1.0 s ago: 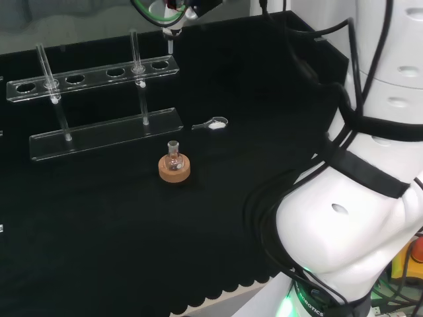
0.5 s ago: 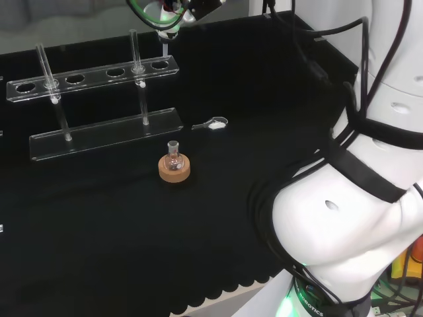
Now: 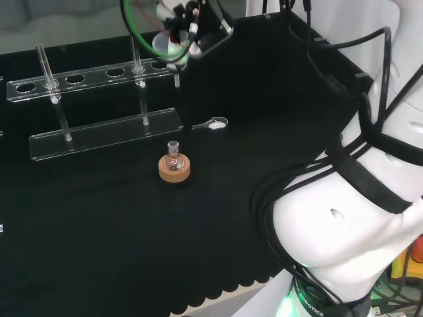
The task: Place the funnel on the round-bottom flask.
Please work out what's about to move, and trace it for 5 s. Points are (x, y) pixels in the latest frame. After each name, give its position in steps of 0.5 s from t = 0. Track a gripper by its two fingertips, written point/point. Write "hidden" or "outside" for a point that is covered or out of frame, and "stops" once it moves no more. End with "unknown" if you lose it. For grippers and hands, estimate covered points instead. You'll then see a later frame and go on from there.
translucent plastic funnel: (172, 54) (170, 82) (166, 98) (167, 106) (168, 114) (167, 115) (167, 115) (167, 116) (169, 119) (169, 123) (170, 124)
robot gripper: (177, 72)/(174, 57) (176, 100)/(174, 85) (172, 115)/(170, 101) (172, 123)/(170, 109) (172, 131)/(170, 117) (171, 132)/(170, 118) (171, 132)/(170, 118) (171, 133)/(169, 118) (172, 136)/(171, 121) (173, 140)/(171, 126) (174, 141)/(172, 127)

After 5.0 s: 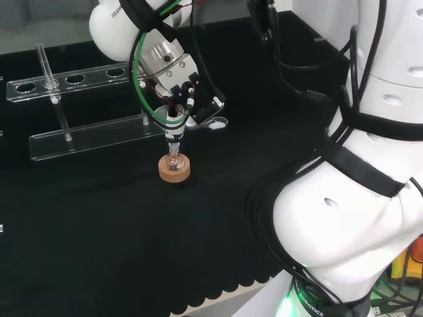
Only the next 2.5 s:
robot gripper: (174, 141)/(172, 127) (174, 141)/(172, 127) (172, 144)/(171, 129) (173, 143)/(170, 127) (176, 142)/(169, 119) (174, 144)/(166, 114)

